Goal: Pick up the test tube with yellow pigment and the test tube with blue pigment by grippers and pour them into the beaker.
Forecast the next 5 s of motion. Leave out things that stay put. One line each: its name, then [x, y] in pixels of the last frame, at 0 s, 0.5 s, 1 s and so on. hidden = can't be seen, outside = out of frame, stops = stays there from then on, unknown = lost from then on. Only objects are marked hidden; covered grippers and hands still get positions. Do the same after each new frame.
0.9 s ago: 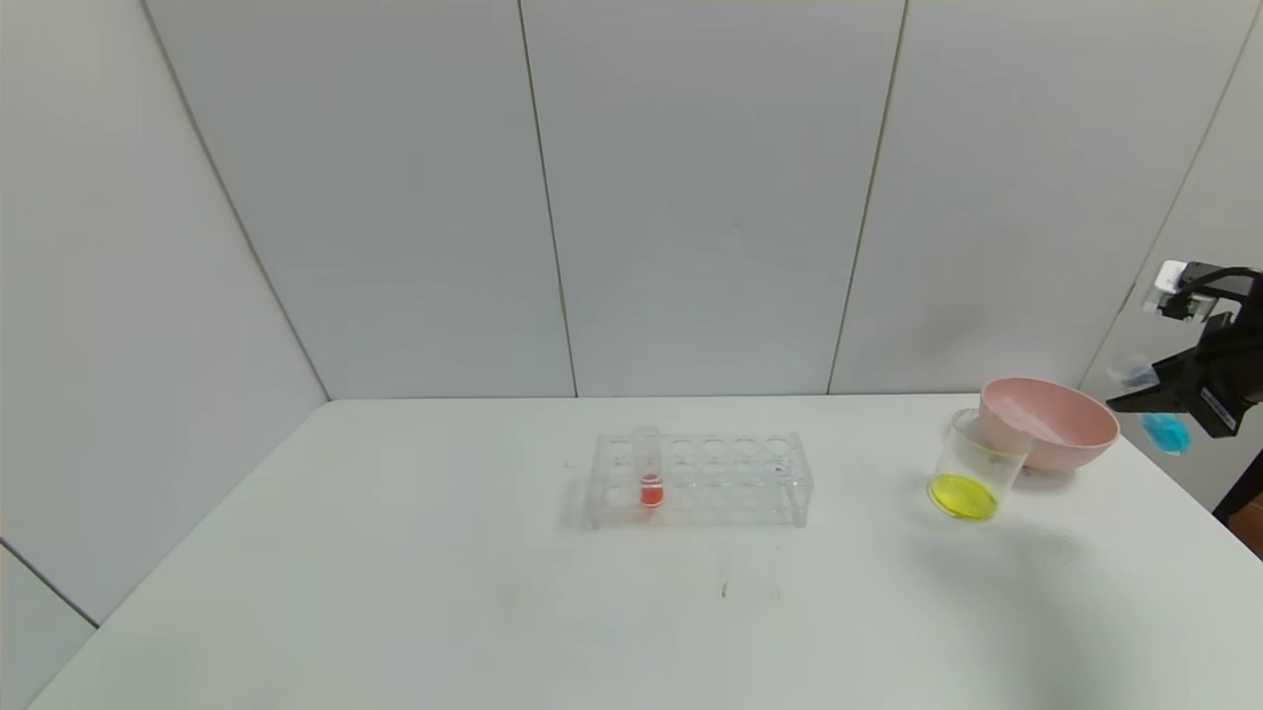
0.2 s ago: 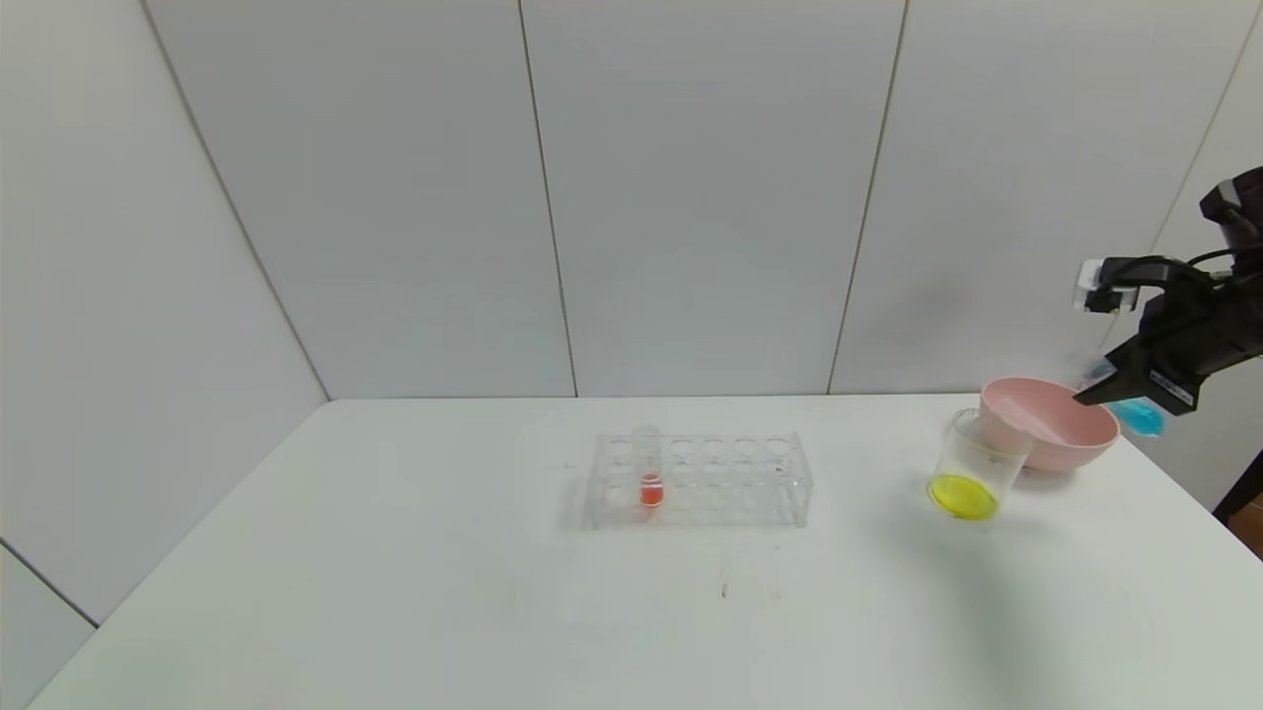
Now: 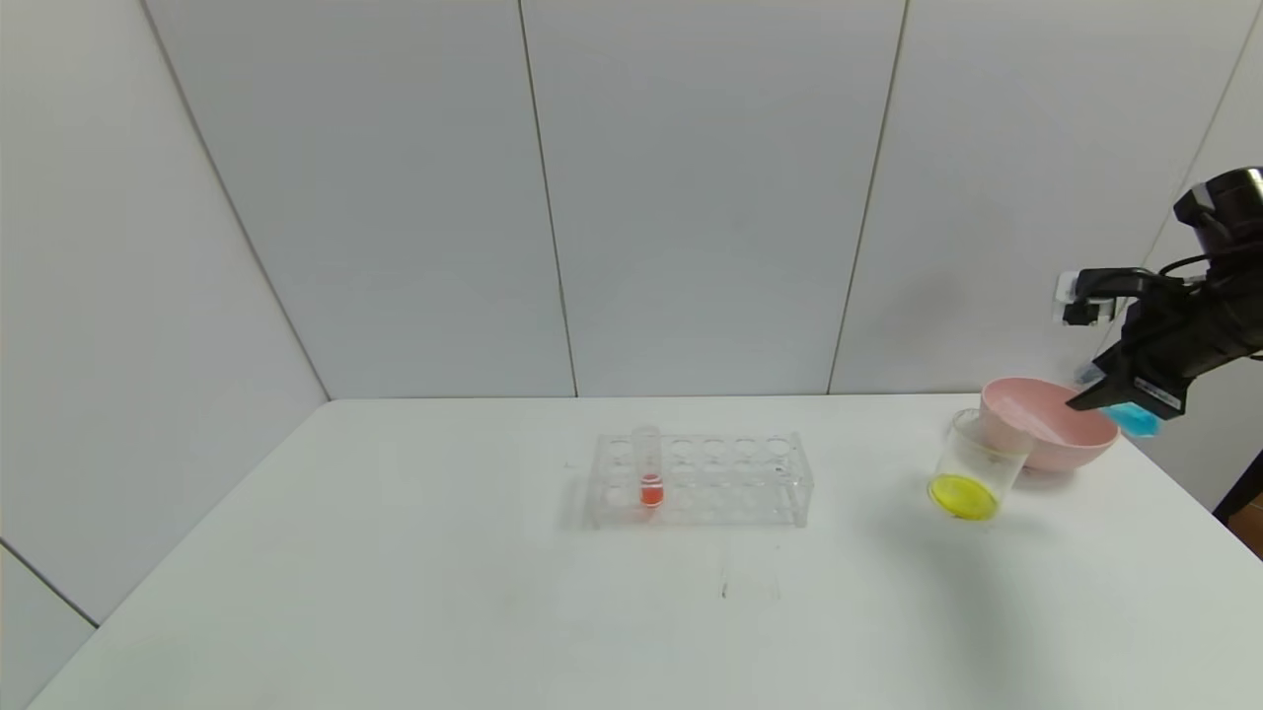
clear test tube for blue pigment: [1115, 400] [1098, 396] [1083, 396] [1087, 393] [1103, 389] [1118, 376] [1117, 365] [1049, 378] [1040, 366] [1036, 352] [1054, 353]
robot's right gripper: [1092, 390] [1084, 393] [1059, 398] [1067, 397] [1080, 392] [1093, 386] [1089, 375] [1024, 372] [991, 288] [1007, 305] [1061, 338]

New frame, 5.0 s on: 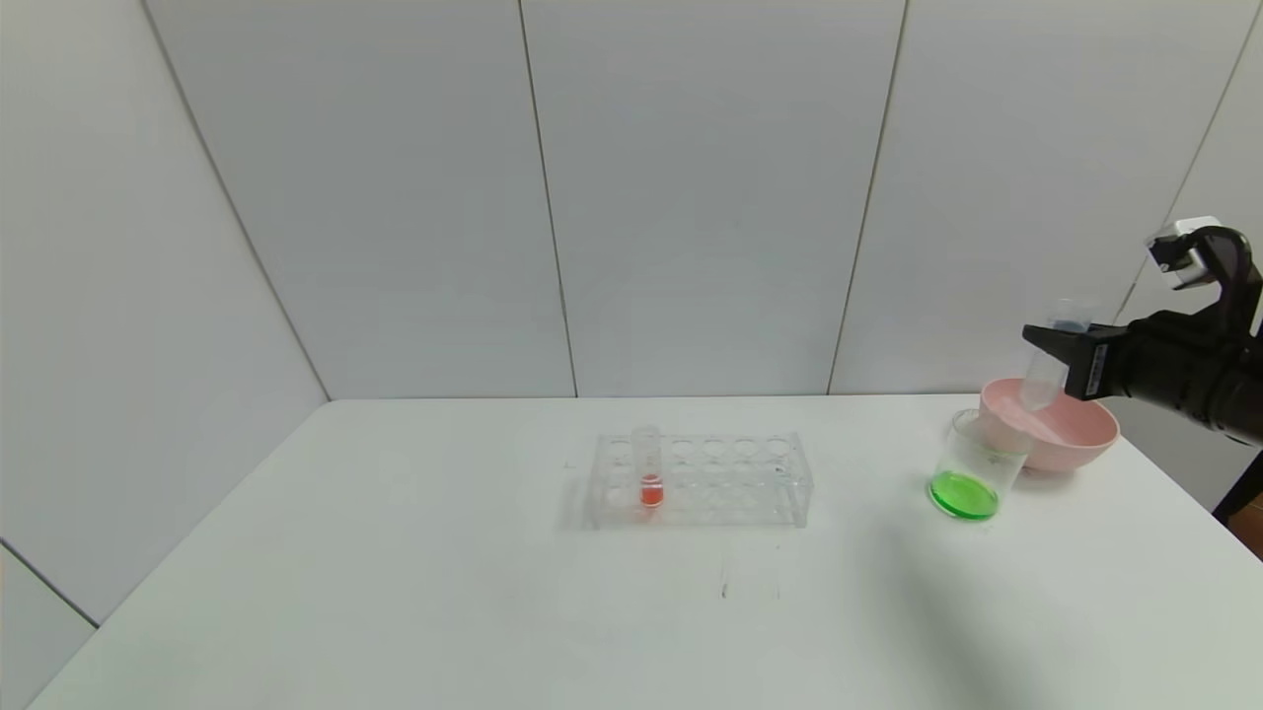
clear test tube for blue pigment: [1054, 353] [1061, 354] [1057, 364] [1035, 388] [1014, 414] stops
robot's right gripper: [1061, 338] [1086, 329] [1065, 351] [1039, 374] [1034, 366] [1019, 333] [1044, 305] [1205, 296] outside stops

